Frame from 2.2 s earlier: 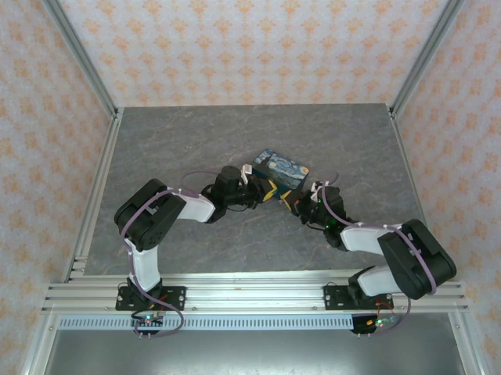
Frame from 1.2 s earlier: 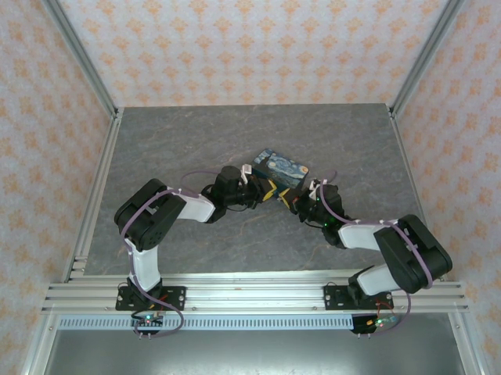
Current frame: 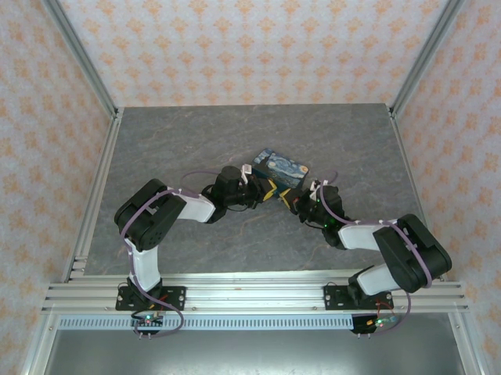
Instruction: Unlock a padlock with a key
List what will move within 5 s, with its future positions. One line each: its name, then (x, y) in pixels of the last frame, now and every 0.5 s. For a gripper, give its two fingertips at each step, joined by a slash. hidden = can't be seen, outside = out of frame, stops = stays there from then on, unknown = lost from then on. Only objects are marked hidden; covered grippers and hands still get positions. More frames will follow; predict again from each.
blue Starry Night box: (279, 173) (278, 172) (276, 170) (275, 169) (273, 168) (271, 167) (269, 165) (267, 163) stops
small blue padlock: (276, 195) (276, 193) (276, 192) (276, 191) (275, 190) (274, 188) (273, 186) (272, 185) stops
small metal key: (280, 198) (280, 197) (280, 195) (281, 194) (281, 193) (280, 191) (278, 189) (277, 187) stops
robot's left gripper: (279, 191)/(280, 190) (279, 190)/(280, 189) (279, 187)/(279, 186) (280, 187)/(280, 186) (279, 189)/(279, 188) (279, 187)/(280, 186) (277, 186)/(278, 185) (277, 184)/(277, 183) stops
robot's right gripper: (279, 195)/(279, 195) (279, 194)/(279, 194) (279, 190)/(279, 190) (279, 189)/(279, 189) (279, 190)/(279, 190) (279, 189)/(279, 189) (277, 186)/(277, 186) (276, 185)/(276, 185) stops

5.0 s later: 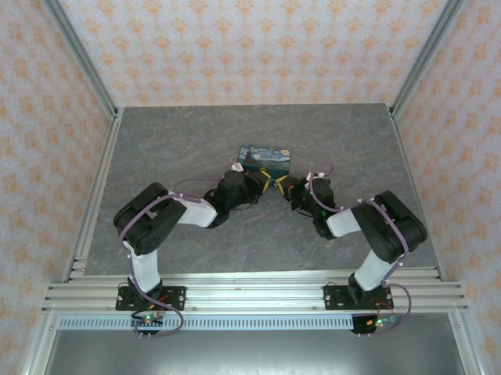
blue Starry Night box: (264, 162) (264, 162) (264, 163) (265, 164) (266, 164) (264, 162) (262, 161) (265, 163) (262, 167) (264, 170) (266, 173)
small blue padlock: (271, 183) (271, 184) (270, 185) (271, 186) (272, 186) (270, 185) (268, 184) (269, 188) (271, 189) (275, 194) (277, 197)
small metal key: (276, 185) (276, 186) (276, 188) (276, 188) (276, 187) (274, 187) (272, 187) hidden hidden (279, 201) (280, 203)
robot's left gripper: (275, 181)/(276, 180) (276, 181)/(276, 180) (274, 185)/(275, 184) (274, 185)/(274, 184) (278, 185)/(278, 184) (274, 184)/(274, 182) (273, 184)/(274, 183) (273, 188)/(274, 187) (274, 191)/(275, 190) (281, 200)/(282, 200) (277, 206)/(287, 204)
robot's right gripper: (274, 181)/(274, 181) (275, 181)/(275, 181) (273, 184)/(273, 184) (273, 185)/(273, 185) (273, 184)/(273, 184) (268, 181)/(268, 181) (267, 182)/(267, 182) (266, 188)/(266, 188) (267, 189)/(267, 189) (272, 189)/(275, 200) (274, 184)/(279, 197)

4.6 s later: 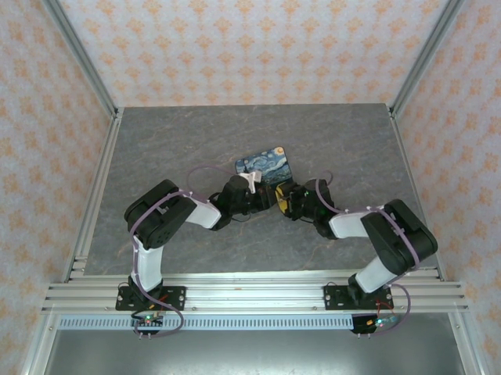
blue Starry Night box: (265, 171) (267, 174) (267, 174) (267, 174) (267, 174) (266, 171) (267, 169) (269, 169) (271, 168) stops
small blue padlock: (276, 195) (278, 197) (277, 197) (276, 197) (277, 196) (278, 192) (279, 190) (280, 190) (283, 186) (287, 181) (297, 178)
robot's left gripper: (280, 201)/(283, 200) (275, 207)/(286, 204) (257, 193)/(271, 187) (248, 187)/(263, 180) (247, 186)/(261, 179) (247, 188)/(262, 180) (246, 186)/(261, 177) (239, 180)/(258, 175) (241, 180)/(262, 177) (244, 179)/(265, 176) (248, 178)/(268, 175)
robot's right gripper: (273, 190)/(277, 200) (275, 184)/(280, 197) (276, 185)/(283, 188) (276, 200)/(284, 200) (273, 201)/(282, 200) (274, 198)/(278, 198) (273, 198)/(273, 198) (274, 198)/(274, 198) (275, 196)/(275, 196) (279, 190)/(279, 190) (292, 170)/(292, 170)

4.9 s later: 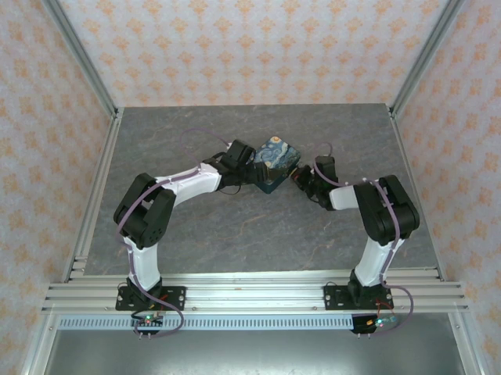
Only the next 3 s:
small blue padlock: (295, 176) (304, 188) (312, 197) stops
robot's left gripper: (248, 178)/(267, 175) (246, 179)/(268, 176) (233, 176)/(257, 172) (165, 164)/(196, 159) (145, 173)/(174, 167) (145, 173)/(173, 168) (154, 175)/(181, 173)
robot's right gripper: (289, 174)/(289, 174) (298, 186)/(298, 186) (304, 186)/(318, 197) (336, 163)/(363, 175) (345, 174)/(373, 180) (338, 175)/(365, 177) (340, 171)/(367, 175)

